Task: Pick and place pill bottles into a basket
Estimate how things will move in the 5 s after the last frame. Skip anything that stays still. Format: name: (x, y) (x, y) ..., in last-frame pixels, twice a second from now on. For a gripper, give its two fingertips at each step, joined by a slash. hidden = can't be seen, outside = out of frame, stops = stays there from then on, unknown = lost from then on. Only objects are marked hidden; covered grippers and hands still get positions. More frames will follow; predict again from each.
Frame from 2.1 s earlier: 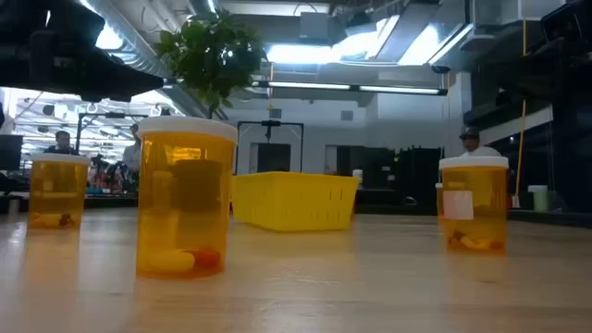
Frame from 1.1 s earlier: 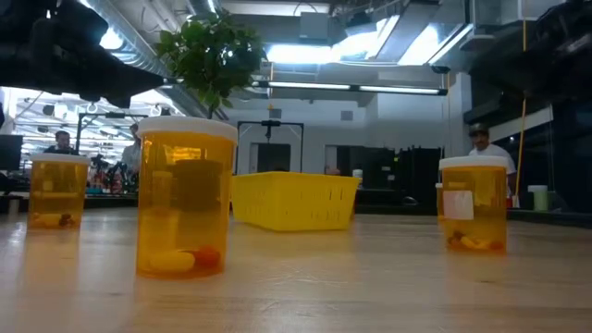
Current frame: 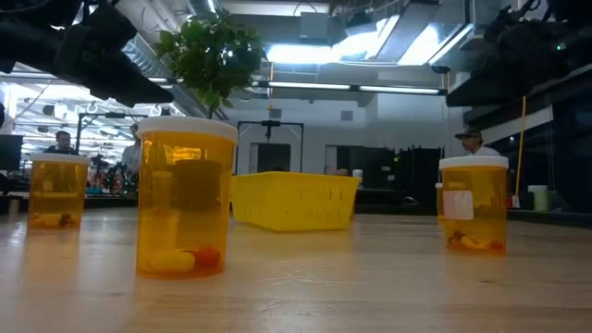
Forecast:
amber pill bottle with white cap: (449, 203) (449, 203) (449, 203) (449, 203) (449, 203) (449, 203) (449, 203) (449, 203) (447, 203) (424, 181) (405, 152)
robot's right gripper: (448, 101)/(448, 105) (457, 112)/(457, 119) (467, 143)/(476, 148) (462, 176)/(480, 175) (452, 193)/(474, 192) (446, 190)/(469, 188) (435, 195)/(459, 193) (434, 195)/(453, 193) (434, 194)/(449, 193) (411, 175)/(424, 175) (392, 139)/(400, 144)

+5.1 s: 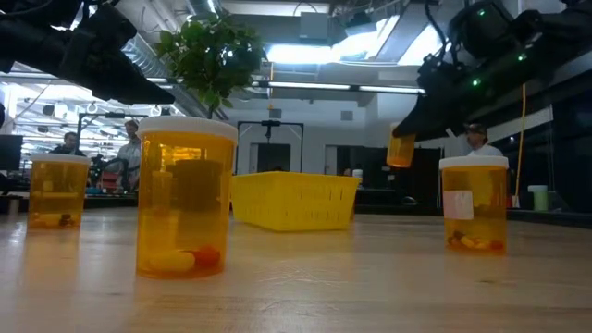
amber pill bottle with white cap: (401, 145) (406, 122) (409, 108) (409, 103) (384, 91) (338, 89) (317, 109) (303, 133) (289, 158) (287, 168) (285, 178)
robot's right gripper: (394, 133)/(400, 139) (402, 104)/(401, 114) (406, 94)/(400, 106) (410, 89)/(401, 102) (387, 78)/(379, 92) (335, 78)/(331, 89) (306, 83)/(303, 92) (287, 123)/(287, 130) (283, 150)/(284, 153) (280, 170)/(281, 170) (280, 172)/(281, 172)

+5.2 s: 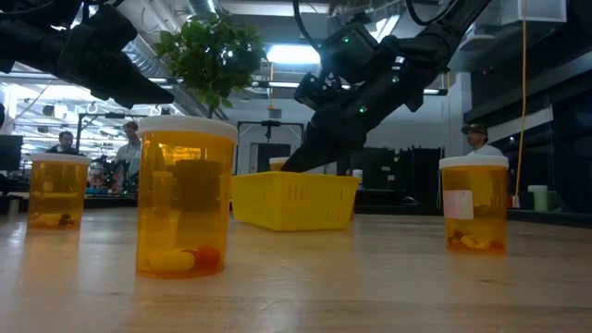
amber pill bottle with white cap: (284, 182) (284, 187) (284, 191) (287, 196) stops
robot's left gripper: (172, 100)/(172, 100) (172, 100)/(172, 100) (172, 100)/(172, 100) (172, 100)/(172, 100) (172, 100)/(172, 100) (173, 100)/(172, 100) (173, 100)/(172, 100) (173, 100)/(172, 100) (174, 101)/(172, 100) (177, 104)/(170, 99) (158, 137)/(157, 133)
robot's right gripper: (281, 175)/(282, 174) (281, 183)/(282, 181) (282, 183)/(283, 180) (282, 184)/(284, 179) (277, 177)/(279, 172) (282, 93)/(284, 96) (333, 80)/(332, 81) (373, 85)/(373, 85) (386, 90)/(386, 91) (386, 90)/(385, 91) (387, 95)/(386, 96)

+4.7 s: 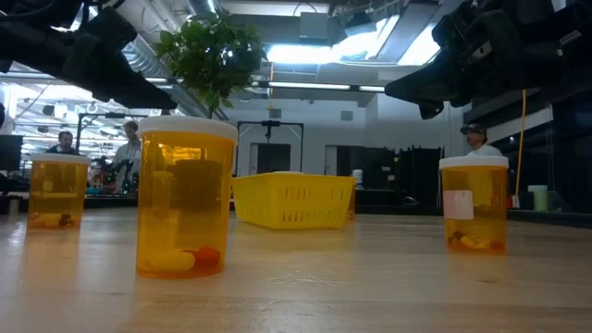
robot's left gripper: (175, 109)/(168, 104) (144, 159)/(145, 157) (148, 169)/(149, 171) (146, 178)/(151, 180) (152, 176)/(156, 174) (165, 144)/(168, 141) (155, 156)/(150, 161) (156, 177)/(138, 189) (162, 191)/(146, 202) (160, 195)/(144, 203) (152, 212)/(134, 222)

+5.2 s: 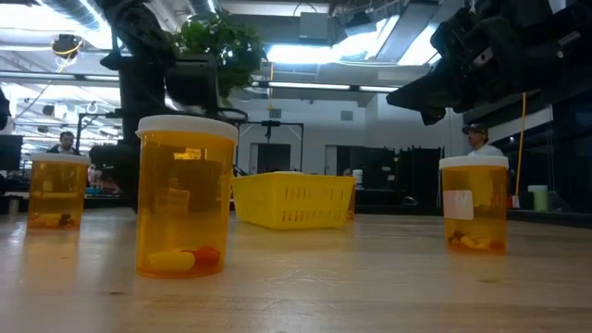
amber pill bottle with white cap: (163, 203) (163, 203) (163, 195) (181, 163) (212, 129) (231, 120) (229, 120) (226, 120) (226, 118) (240, 128) (260, 124)
robot's left gripper: (158, 205)/(142, 215) (155, 206)/(143, 213) (148, 204)/(134, 210) (175, 166)/(163, 169) (215, 136)/(202, 137) (223, 133)/(211, 133) (222, 133)/(209, 133) (217, 134)/(206, 133) (218, 130)/(206, 131) (232, 135)/(218, 139) (259, 126)/(244, 138)
robot's right gripper: (388, 100)/(387, 101) (388, 100)/(387, 101) (389, 101)/(388, 102) (388, 100)/(387, 101) (377, 68)/(376, 69) (310, 70)/(310, 71) (262, 72)/(264, 75) (272, 84)/(272, 87) (302, 53)/(301, 61) (347, 74)/(347, 77) (394, 80)/(394, 80)

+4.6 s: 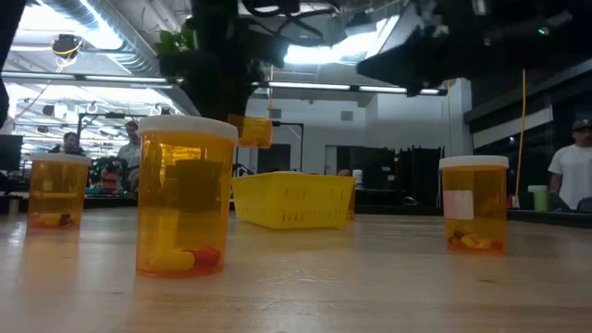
amber pill bottle with white cap: (244, 130) (265, 123) (267, 105) (272, 84) (284, 75) (296, 66) (308, 56) (314, 54) (318, 53) stops
robot's left gripper: (235, 137)/(221, 142) (259, 122)/(243, 135) (265, 99)/(245, 116) (276, 74)/(252, 93) (290, 62)/(265, 81) (306, 51)/(279, 71) (319, 44)/(291, 64) (325, 41)/(296, 61) (329, 39)/(300, 60) (329, 39)/(300, 60) (331, 33)/(301, 58)
robot's right gripper: (358, 69)/(358, 70) (395, 81)/(394, 82) (395, 81)/(394, 82) (395, 81)/(394, 82) (379, 51)/(376, 56) (354, 46)/(347, 68) (351, 32)/(336, 66) (329, 42)/(316, 74) (317, 36)/(304, 70) (317, 39)/(307, 64) (317, 38)/(307, 62)

